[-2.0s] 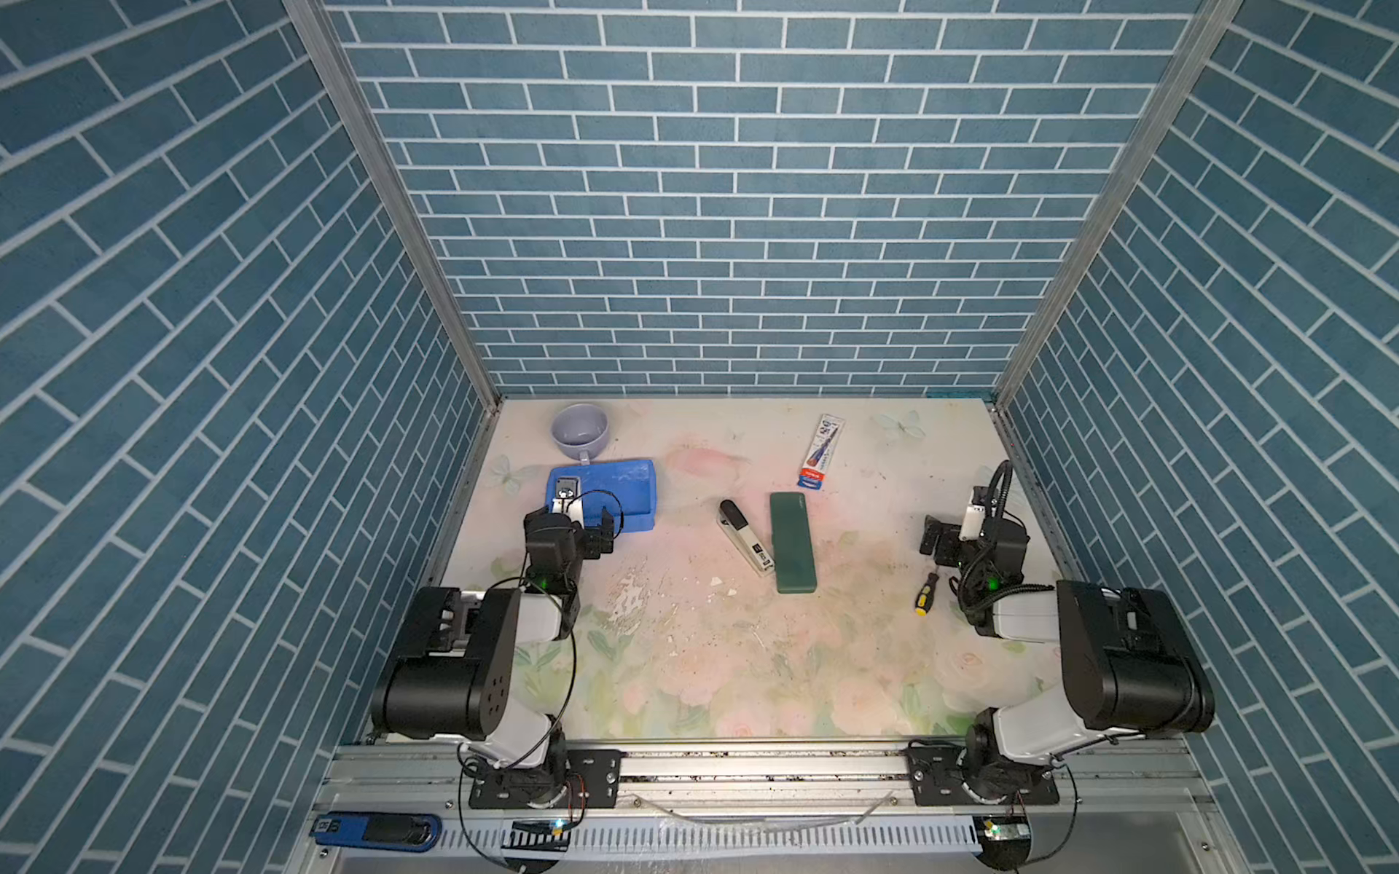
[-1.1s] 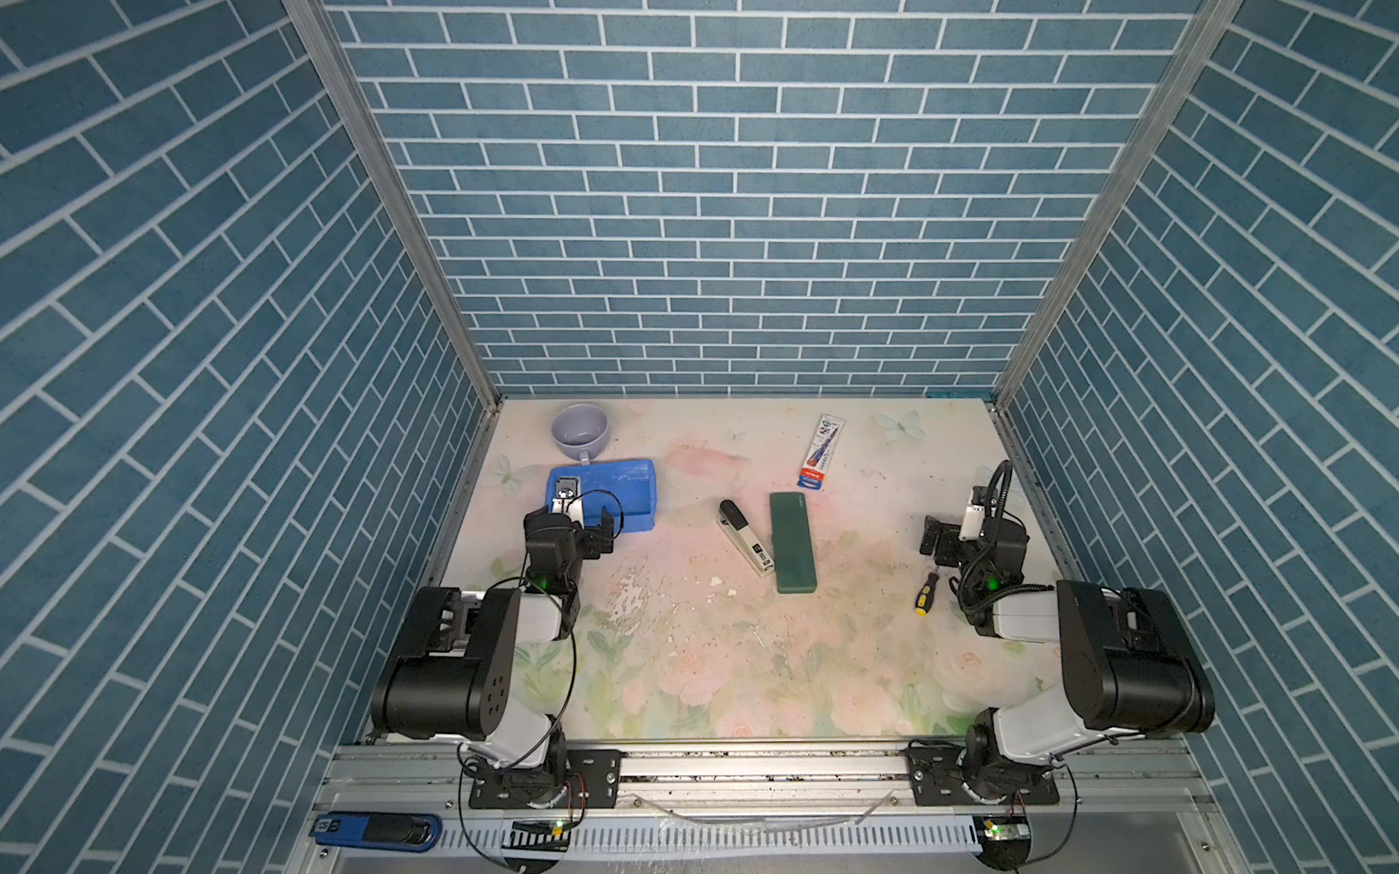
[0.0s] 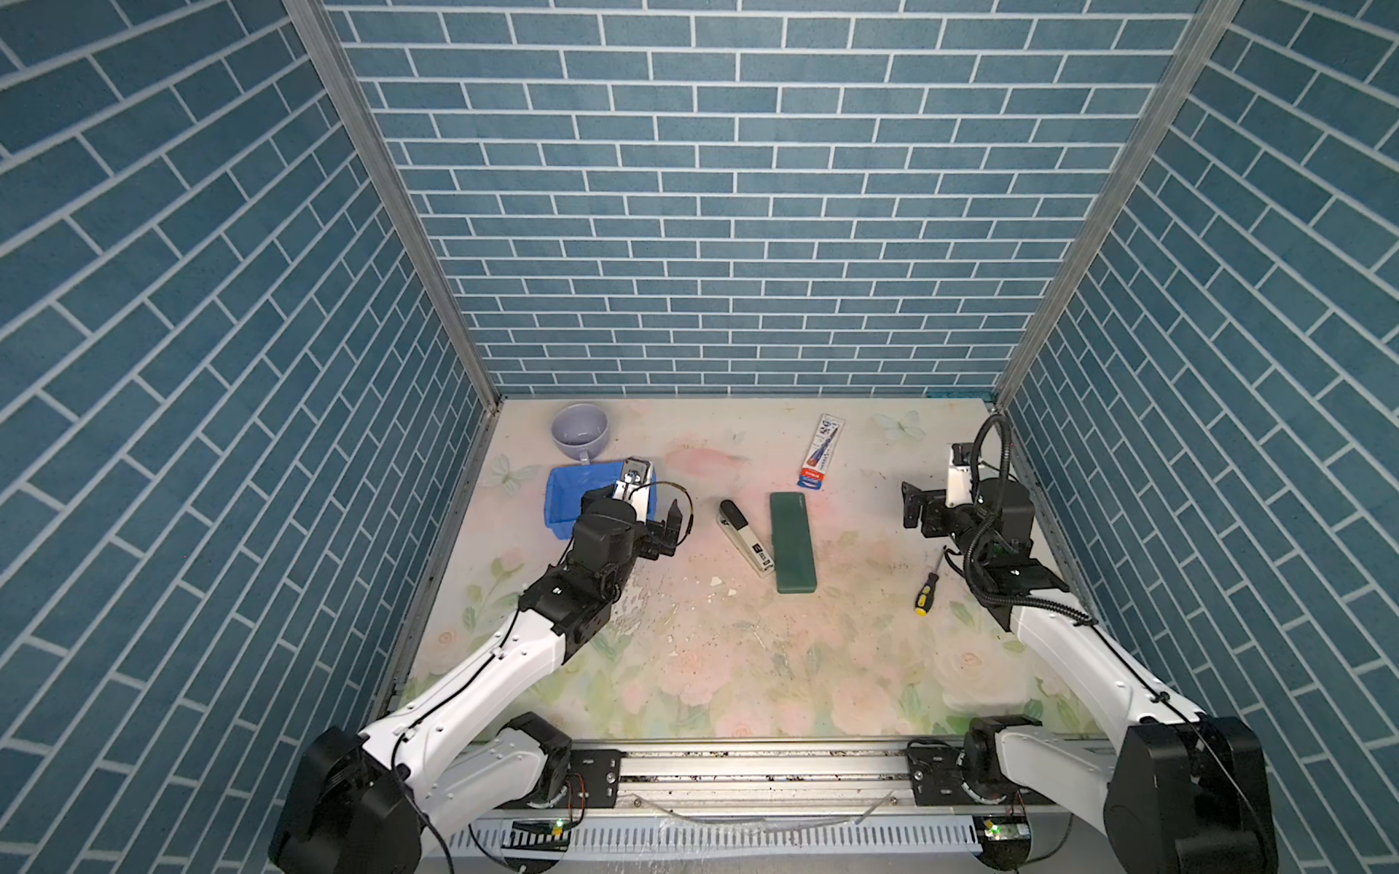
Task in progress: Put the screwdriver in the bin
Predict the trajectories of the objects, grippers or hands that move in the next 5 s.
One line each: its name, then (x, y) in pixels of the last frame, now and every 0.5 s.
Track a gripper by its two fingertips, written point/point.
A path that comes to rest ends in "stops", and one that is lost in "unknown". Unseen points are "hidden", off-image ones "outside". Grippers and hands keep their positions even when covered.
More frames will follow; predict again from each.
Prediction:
black and yellow screwdriver: (929, 586) (929, 586) (930, 587) (935, 588) (930, 565) (904, 534) (845, 491) (802, 476) (792, 478) (783, 479) (685, 458)
left gripper: (603, 489)/(675, 500) (682, 498)/(730, 548) (709, 526)/(748, 583) (716, 529)/(752, 586) (733, 521)/(764, 567) (757, 511)/(782, 546) (791, 500)/(809, 523) (804, 492)/(818, 508) (800, 494)/(809, 505) (789, 492)/(798, 503) (704, 473)/(715, 484)
right gripper: (903, 483)/(975, 485) (914, 540)/(970, 540) (916, 578)/(959, 588) (926, 586)/(945, 592) (921, 564)/(939, 569) (895, 532)/(912, 535) (838, 484)/(852, 484) (794, 469)/(807, 463) (785, 470)/(796, 463) (778, 476)/(802, 459) (773, 478)/(805, 456)

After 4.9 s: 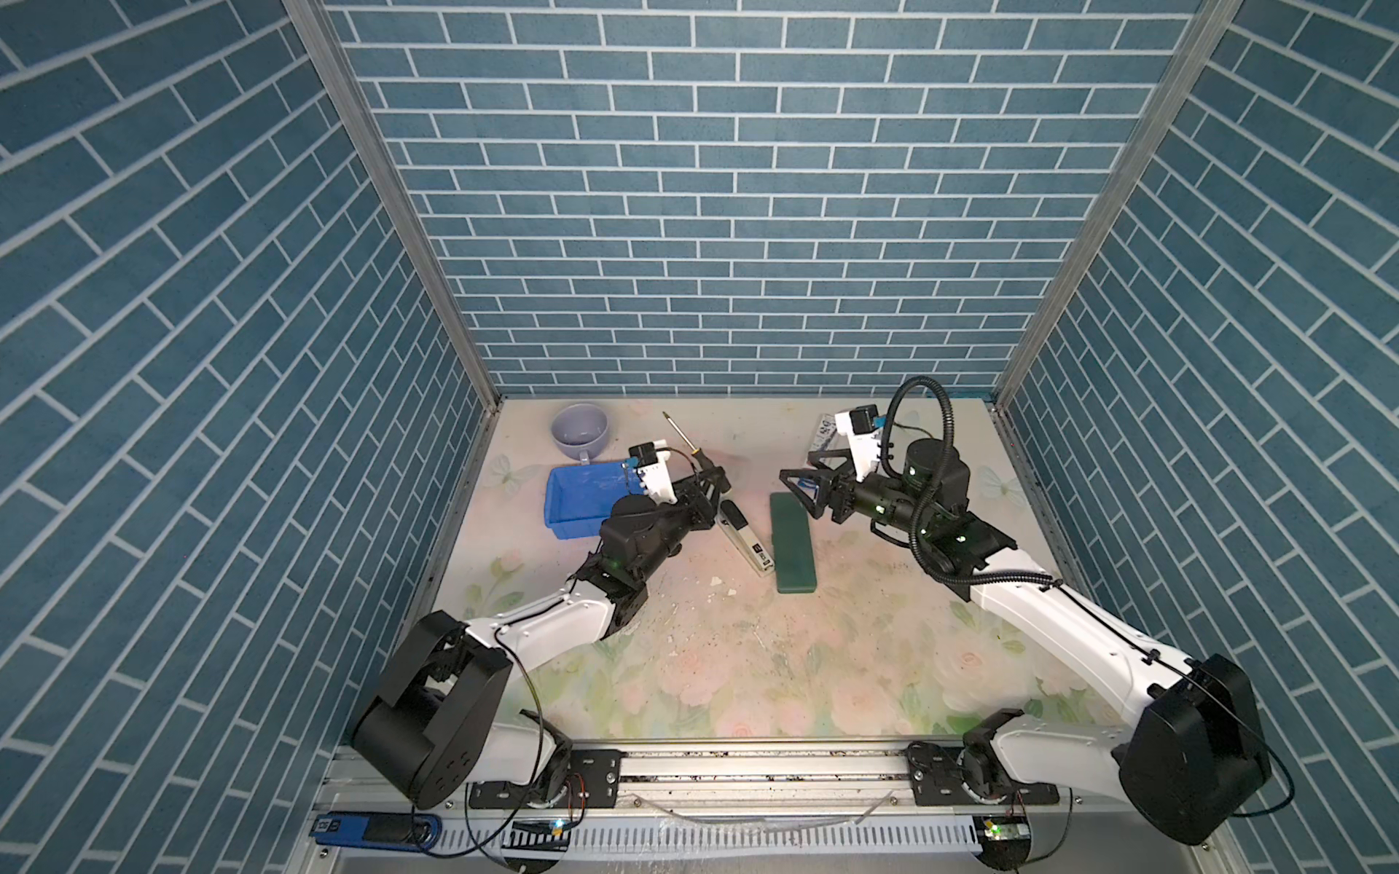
black and yellow screwdriver: (697, 454) (606, 483) hidden hidden hidden (619, 516) stops
left gripper: (715, 470)/(726, 481) (634, 496)/(641, 507) (624, 498)/(630, 509) (626, 508)/(630, 523) (623, 494)/(633, 518) (608, 455)/(636, 470) (558, 486)/(619, 488) (547, 507)/(618, 512) (550, 513)/(619, 518) (541, 512)/(609, 512) (540, 511)/(608, 511)
right gripper: (780, 474)/(811, 454) (728, 500)/(763, 465) (710, 518)/(743, 476) (710, 518)/(743, 476) (715, 513)/(751, 473) (734, 494)/(779, 463) (820, 478)/(885, 474) (903, 499)/(971, 501) (925, 512)/(989, 514) stops

